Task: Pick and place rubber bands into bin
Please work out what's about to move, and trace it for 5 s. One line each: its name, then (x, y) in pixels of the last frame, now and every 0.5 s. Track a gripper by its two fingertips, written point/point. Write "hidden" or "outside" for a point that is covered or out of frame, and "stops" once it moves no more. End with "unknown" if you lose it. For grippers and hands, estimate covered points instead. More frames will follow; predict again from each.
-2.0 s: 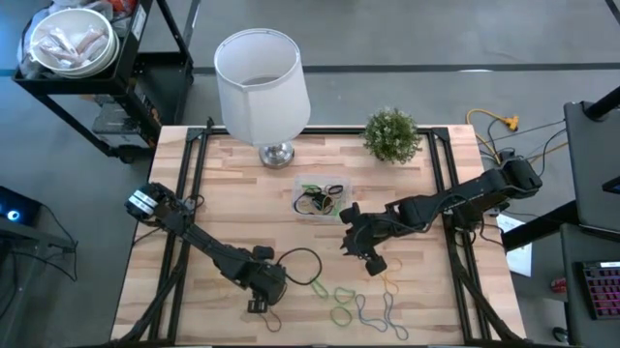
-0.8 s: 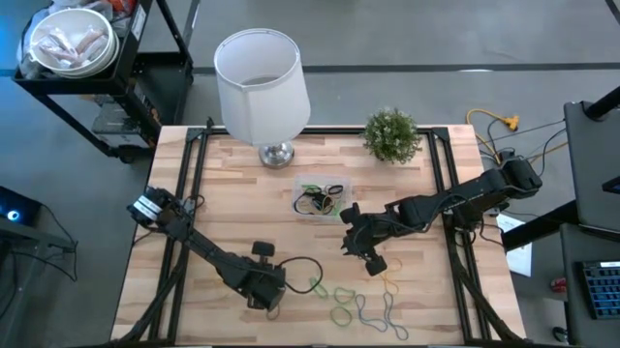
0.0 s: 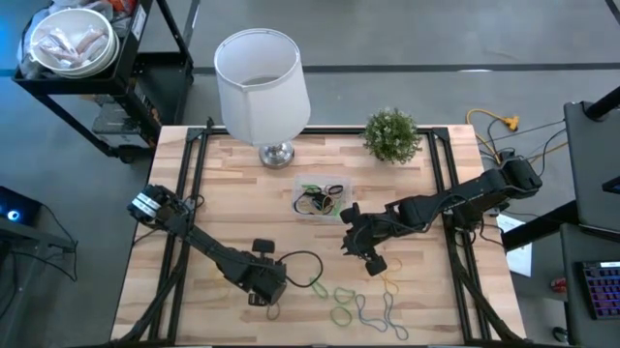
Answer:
brown rubber band: (272, 310) (272, 310) (272, 305) hidden hidden hidden (320, 206) (319, 203) stops
robot's left gripper: (270, 273)/(269, 278) (268, 274)/(268, 274) (268, 268)/(268, 268) (275, 252)/(275, 252) (291, 238)/(291, 238) (306, 203)/(306, 203) (313, 175)/(313, 175) (311, 184)/(311, 185) (310, 182)/(310, 190) (306, 221)/(305, 229) (290, 251)/(289, 259)
robot's right gripper: (344, 253)/(342, 250) (344, 253)/(342, 250) (344, 253)/(342, 249) (342, 248)/(341, 244) (346, 242)/(344, 238) (348, 244)/(347, 239) (349, 244)/(348, 239) (349, 244)/(348, 239) (351, 245)/(350, 241) (352, 269)/(350, 265) (343, 281)/(341, 277)

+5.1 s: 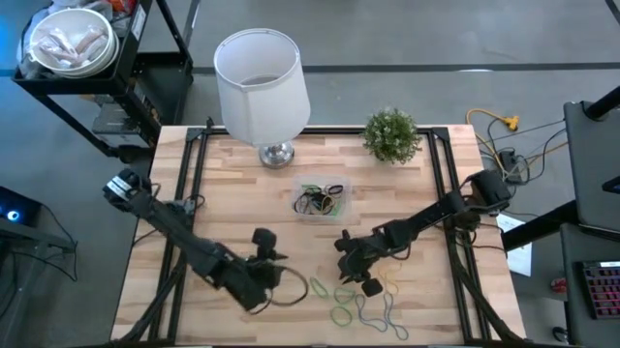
bent green rubber band: (344, 295) (344, 295) (344, 295) (343, 295) (338, 278) (332, 244) (327, 207) (324, 200) stops
robot's left gripper: (287, 257)/(286, 265) (280, 264)/(279, 272) (280, 264)/(279, 272) (280, 264)/(279, 272) (280, 264)/(279, 272) (280, 264)/(279, 272) (280, 264)/(279, 272) (280, 264)/(279, 272) (280, 264)/(279, 272) (263, 264)/(262, 272) (229, 261)/(231, 269)
robot's right gripper: (343, 283)/(341, 280) (341, 291)/(339, 287) (339, 292)/(338, 288) (339, 293)/(339, 293) (337, 282)/(337, 282) (330, 239)/(330, 239) (326, 200)/(326, 200) (328, 183)/(328, 183) (330, 187)/(331, 182) (333, 198)/(333, 190) (344, 233)/(343, 226)

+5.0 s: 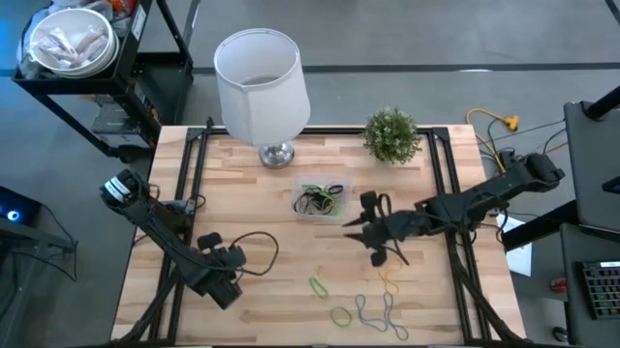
yellow rubber band: hidden hidden hidden (220, 277) (220, 277) hidden hidden hidden (287, 236) (299, 214) (312, 196)
robot's left gripper: (229, 261)/(231, 269) (218, 259)/(221, 266) (216, 260)/(220, 266) (219, 264)/(223, 270) (221, 268)/(223, 271) (229, 275)/(229, 275) (254, 275)/(254, 275) (272, 256)/(272, 256) (284, 237)/(284, 237) (304, 195)/(304, 195) (310, 171)/(310, 171)
robot's right gripper: (344, 233)/(343, 226) (349, 247)/(347, 241) stops

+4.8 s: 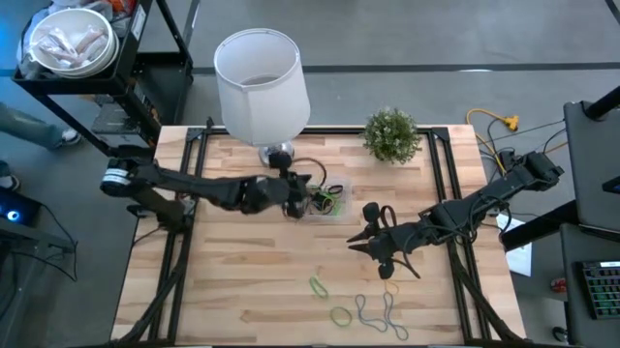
twisted yellow rubber band: (390, 276) (390, 276) (390, 276) (390, 276) (390, 276) (390, 276) hidden hidden hidden (352, 246) (328, 208)
robot's left gripper: (309, 174)/(309, 174) (311, 174)/(311, 174) (310, 175)/(311, 181) (304, 196)/(304, 204) (300, 227)/(299, 235) (298, 235)/(297, 242) (296, 236)/(295, 244) (293, 247)/(292, 256) (288, 259)/(286, 267) (278, 274)/(276, 283) (276, 277)/(274, 286)
robot's right gripper: (349, 246)/(348, 242) (349, 246)/(348, 242) (356, 245)/(355, 241) (382, 254)/(382, 250) (387, 262)/(387, 259) (388, 264)/(387, 260) (390, 268)/(389, 265) (388, 265)/(388, 265) (366, 253)/(366, 253) (348, 234)/(348, 234) (330, 200)/(330, 200)

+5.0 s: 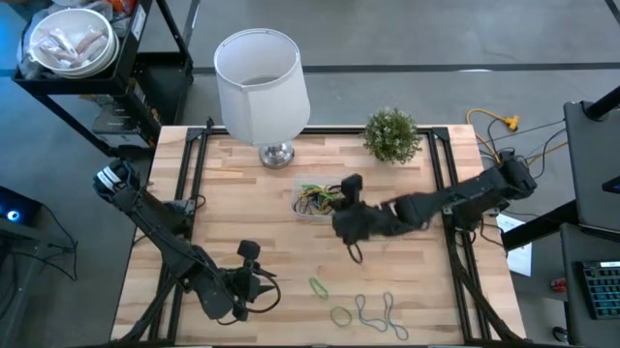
oval green rubber band: (319, 288) (319, 288) (319, 288) (319, 288) (319, 288) (319, 288) (319, 288) (318, 288) (316, 285) (313, 269) (314, 225)
robot's left gripper: (276, 277)/(274, 286) (276, 277)/(274, 286) (276, 277)/(274, 285) (279, 275)/(276, 283) (289, 274)/(285, 281) (306, 277)/(302, 285) (317, 277)/(314, 284) (314, 274)/(311, 281) (310, 278)/(310, 278) (313, 264)/(313, 264) (316, 219)/(316, 219)
robot's right gripper: (330, 200)/(330, 200) (326, 182)/(326, 181) (327, 191)/(327, 186) (326, 226)/(324, 218) (340, 276)/(337, 269) (356, 303)/(353, 297) (360, 309)/(358, 304) (360, 309)/(358, 304) (356, 307)/(355, 302) (351, 309)/(349, 304) (343, 308)/(340, 299)

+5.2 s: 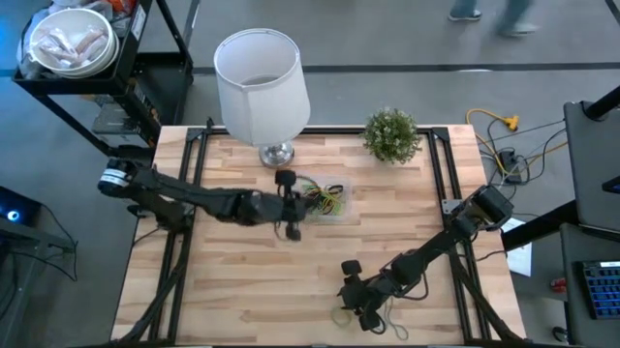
round green rubber band: (341, 316) (341, 316) (341, 316) (340, 314) (337, 308) (325, 268) (316, 221) (313, 196) stops
robot's left gripper: (316, 199)/(316, 199) (315, 180)/(315, 180) (311, 173)/(311, 175) (310, 173)/(312, 179) (309, 205)/(311, 212) (279, 242)/(282, 249) (266, 269)/(269, 277) (265, 273)/(267, 281) (265, 272)/(267, 281) (268, 266)/(270, 273) (273, 264)/(275, 271)
robot's right gripper: (341, 308)/(338, 297) (341, 310)/(338, 298) (339, 317)/(335, 305) (338, 311)/(337, 306) (333, 304)/(333, 304) (325, 260)/(325, 260) (321, 196)/(321, 196) (326, 184)/(326, 184) (326, 192)/(327, 184) (337, 226)/(337, 217) (360, 308)/(358, 298)

